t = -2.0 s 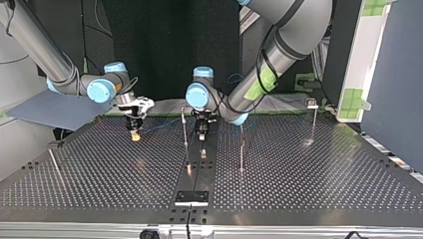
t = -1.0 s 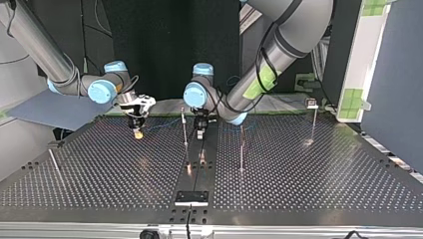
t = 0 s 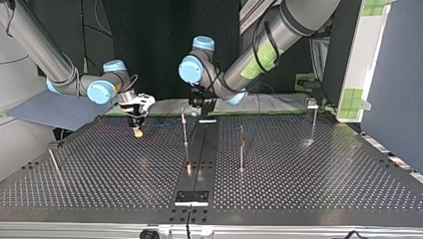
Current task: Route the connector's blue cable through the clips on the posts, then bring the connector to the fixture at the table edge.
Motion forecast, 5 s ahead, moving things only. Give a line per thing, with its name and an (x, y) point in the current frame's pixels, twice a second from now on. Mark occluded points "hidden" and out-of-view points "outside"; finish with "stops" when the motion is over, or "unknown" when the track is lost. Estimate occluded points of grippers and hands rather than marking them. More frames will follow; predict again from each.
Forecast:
robot's left gripper: (196, 111) (188, 109) (187, 108) (184, 106) (177, 91) (182, 91) (190, 94) (202, 98) (206, 86) (216, 72) (224, 58)

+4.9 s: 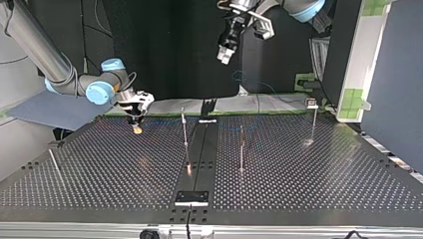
blue cable: (228, 121) (225, 122) (219, 123) (208, 121) (197, 119) (191, 117) (192, 116) (194, 117) stops
small cable connector: (139, 129) (130, 134) (116, 143) (87, 145) (53, 141) (35, 134) (36, 134) (42, 136) (42, 136) (42, 135) (49, 137)
robot's left gripper: (223, 60) (231, 48) stops
robot's right gripper: (140, 128) (132, 131) (116, 142) (87, 144) (54, 140) (32, 131) (51, 129) (43, 135) (46, 133) (42, 135) (49, 137)

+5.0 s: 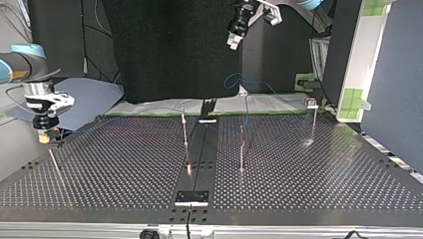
small cable connector: (49, 137) (61, 136) (56, 136) (51, 135) (50, 136) (53, 136) (57, 137) (59, 138) (59, 139) (58, 141) (57, 142)
robot's right gripper: (49, 137) (61, 135) (65, 136) (52, 135) (49, 136) (52, 136) (55, 138) (61, 138) (60, 140) stops

